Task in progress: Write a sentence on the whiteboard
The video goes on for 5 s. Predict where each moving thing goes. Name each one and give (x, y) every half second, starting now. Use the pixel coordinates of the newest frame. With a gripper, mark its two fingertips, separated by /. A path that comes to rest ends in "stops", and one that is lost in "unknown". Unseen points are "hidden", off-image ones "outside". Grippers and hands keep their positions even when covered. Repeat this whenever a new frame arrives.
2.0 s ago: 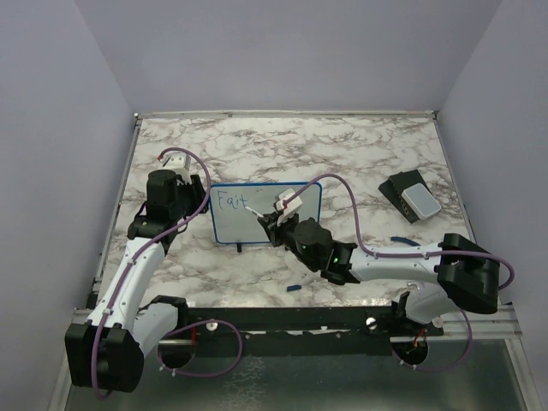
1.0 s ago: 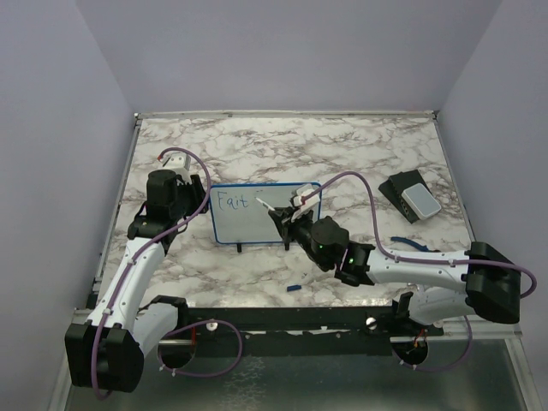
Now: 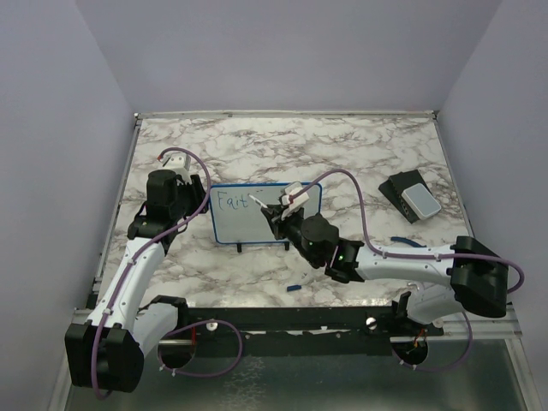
white marker pen: (267, 208) (267, 212) (268, 216) (269, 215) (271, 211) (274, 212) (274, 216) (277, 218) (285, 217) (291, 215) (290, 214)
robot's right gripper: (263, 207)/(266, 205) (264, 210)/(266, 209) (266, 216)/(268, 215) (266, 214)/(268, 212) (270, 208)/(272, 207) (271, 210)/(273, 208) (272, 215)/(274, 214) (274, 219)/(276, 218) (282, 216)/(284, 215) (289, 215)/(291, 214) (288, 212)/(290, 212)

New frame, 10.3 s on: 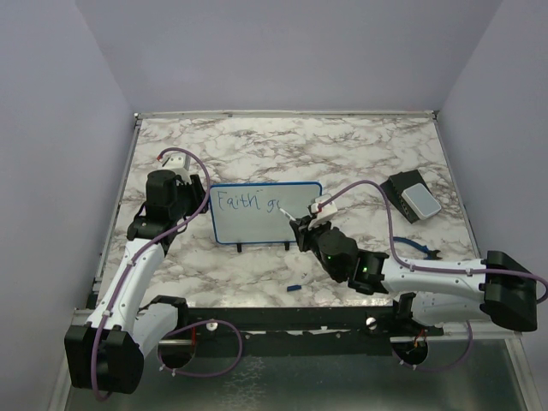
white marker pen: (295, 221) (298, 215) (300, 214) (300, 215) (301, 218) (305, 216) (306, 215) stops
robot's right gripper: (293, 219)/(295, 218) (297, 214)/(299, 213) (297, 212)/(299, 211) (297, 214)/(299, 214) (298, 217)/(300, 216) (303, 215)/(305, 214) (303, 214)/(305, 214) (303, 217)/(305, 216) (303, 217)/(305, 216) (303, 211)/(305, 211) (302, 212)/(304, 211)

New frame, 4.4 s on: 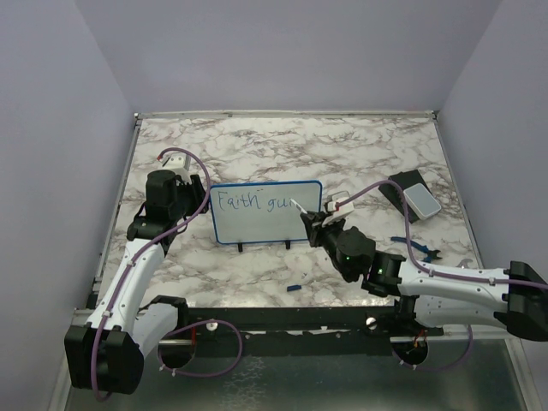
robot's right gripper: (303, 212)/(305, 211) (302, 212)/(305, 211) (303, 211)/(305, 210) (308, 212)/(310, 211) (311, 216)/(313, 215) (309, 214)/(311, 213) (308, 217)/(310, 216) (311, 217)/(313, 216) (312, 206)/(315, 205) (311, 208)/(314, 207) (312, 215)/(314, 215)

